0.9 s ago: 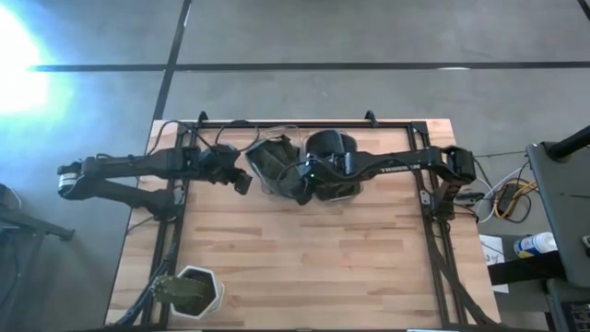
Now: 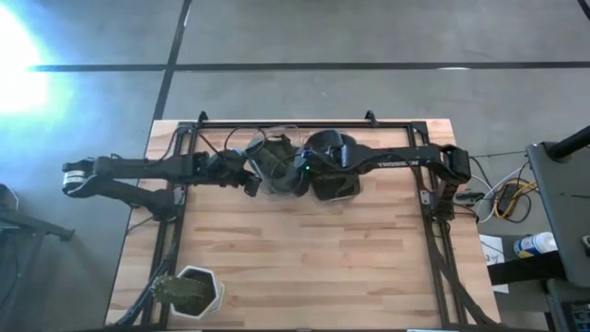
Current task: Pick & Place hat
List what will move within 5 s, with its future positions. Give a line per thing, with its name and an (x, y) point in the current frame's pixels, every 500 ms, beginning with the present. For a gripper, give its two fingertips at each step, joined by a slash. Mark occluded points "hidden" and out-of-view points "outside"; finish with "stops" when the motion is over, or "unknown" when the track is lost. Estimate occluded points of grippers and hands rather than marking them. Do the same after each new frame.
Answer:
robot's left gripper: (257, 173)/(263, 177) (251, 175)/(253, 182) (249, 189)/(249, 197) (241, 195)/(236, 204) (230, 199)/(224, 207) (232, 204)/(227, 212) (235, 207)/(230, 215) (231, 202)/(228, 212) stops
robot's right gripper: (296, 174)/(305, 166) (314, 172)/(320, 161) (365, 185)/(371, 177) (378, 198)/(374, 187) (389, 200)/(384, 190) (377, 207)/(374, 197) stops

